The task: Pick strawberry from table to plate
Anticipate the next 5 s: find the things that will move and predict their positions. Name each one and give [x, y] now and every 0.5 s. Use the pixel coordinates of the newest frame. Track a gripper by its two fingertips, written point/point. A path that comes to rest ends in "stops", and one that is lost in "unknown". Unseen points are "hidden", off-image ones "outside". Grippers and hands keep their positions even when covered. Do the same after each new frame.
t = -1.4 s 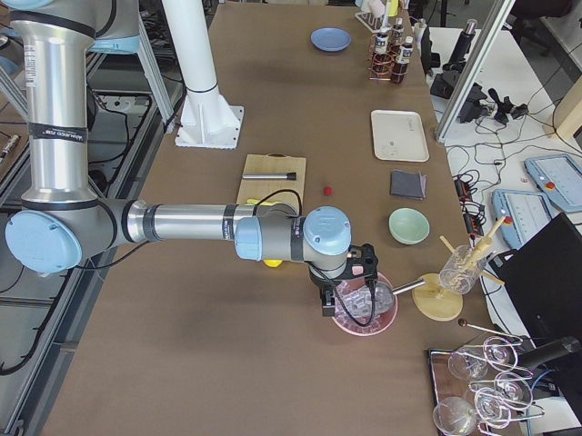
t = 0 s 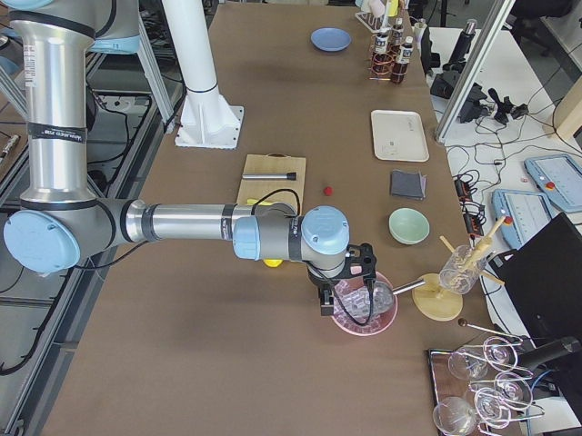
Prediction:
robot's left gripper: outside outside outside outside outside outside/[321, 5] [328, 2]/[323, 8] [334, 4]/[332, 11] [332, 16]/[330, 22] [329, 24]/[326, 30] [326, 27]/[324, 33]
robot's right gripper: [324, 273]/[327, 307] [321, 273]/[323, 307] [321, 273]/[322, 307] [322, 272]/[324, 307] [323, 269]/[326, 303] [336, 249]/[341, 280] [351, 214]/[356, 242] [351, 194]/[354, 219] stops

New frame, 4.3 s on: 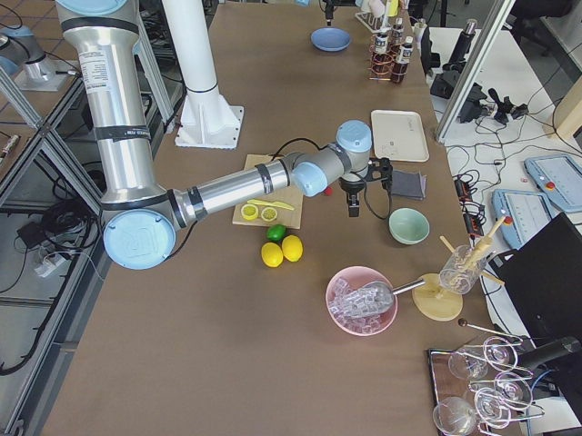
blue round plate: [330, 39] [330, 39] [330, 39] [330, 38] [331, 38] [331, 43] [331, 54] [331, 64] [322, 93] [315, 113] [313, 119]
robot's left gripper: [330, 22]/[327, 28] [327, 27]/[325, 33] [325, 28]/[322, 34] [323, 33]/[322, 34] [325, 32]/[325, 32] [335, 25]/[336, 25] [331, 34]/[331, 35] [327, 57]/[327, 57] [319, 86]/[319, 86] [310, 105]/[310, 106] [306, 113]/[307, 113]
robot's right gripper: [350, 189]/[352, 214] [351, 191]/[353, 216] [351, 191]/[353, 215] [350, 189]/[352, 214] [349, 190]/[351, 214] [349, 192]/[351, 216] [350, 192]/[351, 216] [345, 183]/[345, 205] [341, 173]/[338, 194] [334, 175]/[332, 194] [331, 176]/[330, 195]

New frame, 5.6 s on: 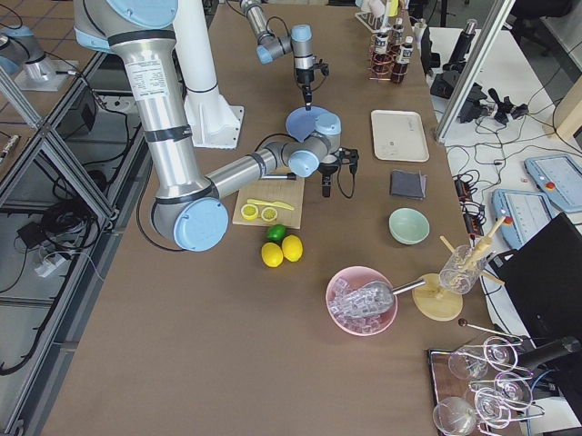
small red strawberry: hidden [327, 191] [328, 190] [329, 190] [329, 182] [326, 162] [323, 142] hidden hidden hidden hidden
robot's left gripper: [306, 112]/[306, 113] [309, 105]/[310, 110] [309, 101]/[312, 107] [310, 100]/[312, 106] [314, 96]/[316, 102] [329, 80]/[328, 86] [341, 53]/[338, 60] [339, 37]/[337, 44] [336, 29]/[333, 36] stops
robot's right gripper: [328, 177]/[327, 196] [326, 178]/[325, 196] [329, 179]/[328, 197] [330, 185]/[329, 198] [336, 182]/[335, 188] [342, 161]/[342, 168] [331, 139]/[331, 145] [316, 124]/[316, 129] [314, 124]/[314, 130] [310, 126]/[310, 131] [310, 118]/[311, 130]

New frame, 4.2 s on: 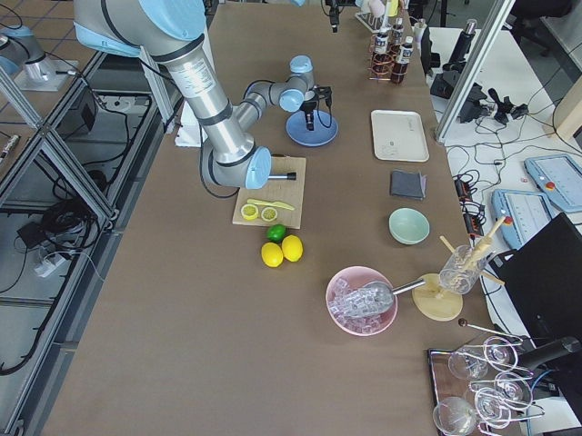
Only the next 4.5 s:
robot's left gripper: [336, 28]/[334, 35] [336, 27]/[334, 34] [336, 27]/[334, 34] [338, 13]/[334, 22] outside outside stops
robot's right gripper: [311, 124]/[312, 130] [310, 126]/[310, 132] [312, 112]/[313, 127] [333, 123]/[335, 139] [354, 172]/[361, 192] [363, 227]/[372, 252] [360, 259]/[367, 291] [346, 268]/[351, 300] [337, 269]/[341, 301] [337, 269]/[341, 302]

